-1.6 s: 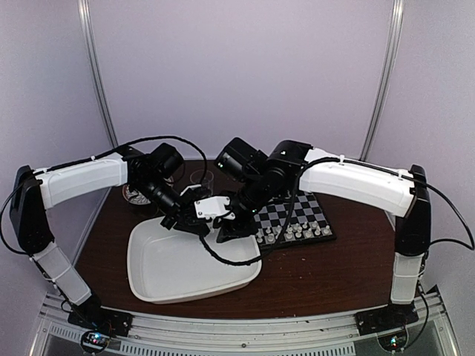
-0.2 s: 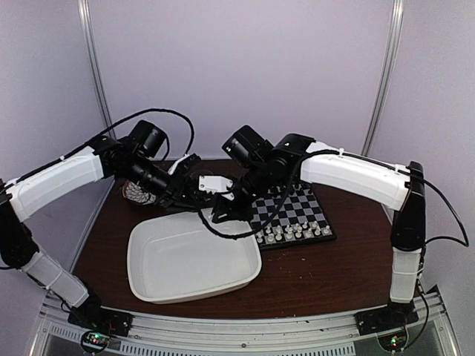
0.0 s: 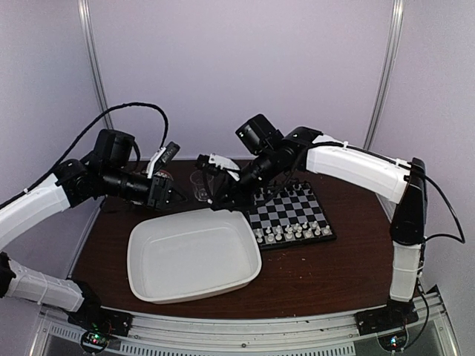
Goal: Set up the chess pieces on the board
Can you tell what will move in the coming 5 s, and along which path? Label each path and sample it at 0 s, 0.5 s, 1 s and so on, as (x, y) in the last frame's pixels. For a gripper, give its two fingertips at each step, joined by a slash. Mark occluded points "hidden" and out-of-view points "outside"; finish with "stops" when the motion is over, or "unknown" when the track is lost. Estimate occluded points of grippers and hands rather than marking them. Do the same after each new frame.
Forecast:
robot's left gripper: (188, 200)/(194, 201) (197, 191)/(201, 195) (200, 187)/(206, 192) (206, 184)/(208, 186) (207, 185)/(209, 186) (202, 185)/(206, 188) (203, 189)/(205, 190) (203, 189)/(205, 190) (206, 190)/(207, 191) (219, 187)/(219, 187) (213, 190)/(218, 192)
robot's right gripper: (212, 208)/(213, 205) (203, 201)/(204, 199) (202, 200)/(203, 199) (203, 200)/(204, 199) (203, 202)/(204, 201) (202, 202)/(203, 200) (202, 202)/(203, 201) (202, 203)/(203, 202) (203, 205)/(204, 203) (248, 191)/(250, 184) (270, 192)/(274, 183)

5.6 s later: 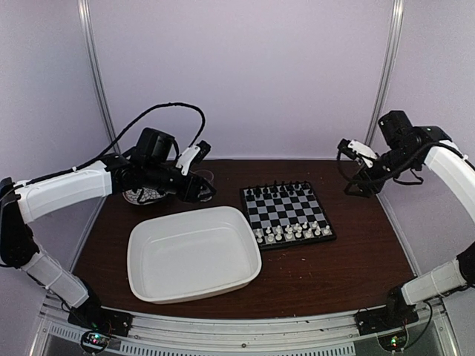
white chess pawn: hidden hidden hidden hidden hidden hidden hidden (366, 234) (370, 242) stops
robot's right gripper: (346, 192)/(353, 181) (404, 247)/(413, 239) (422, 293)/(429, 286) (426, 306)/(432, 302) (428, 310)/(433, 306) (427, 295)/(430, 293) (397, 230)/(398, 227) (363, 226)/(363, 223) (369, 220)/(370, 213) (371, 242)/(376, 236) (366, 242)/(372, 237)

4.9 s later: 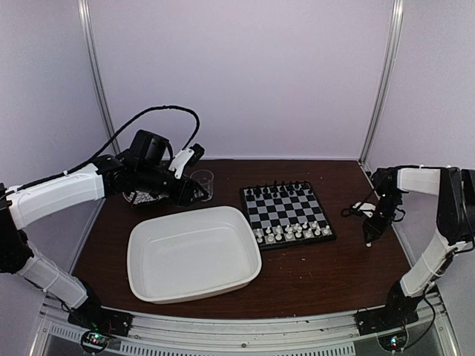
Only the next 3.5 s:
white chess pawn: (369, 243) (368, 239) (364, 227) (331, 205) (324, 219) (324, 223) stops
robot's left gripper: (199, 190)/(207, 196) (198, 190)/(207, 196) (198, 191)/(207, 196) (199, 191)/(207, 196) (198, 191)/(207, 196) (197, 193)/(206, 198) (197, 193)/(206, 198) (161, 187)/(182, 194)
robot's right gripper: (366, 241)/(372, 236) (369, 243)/(373, 240) (370, 234)/(371, 232) (333, 206)/(334, 204) (325, 219)/(326, 217) (324, 223)/(325, 221) (324, 221)/(328, 215) (351, 162)/(373, 151)

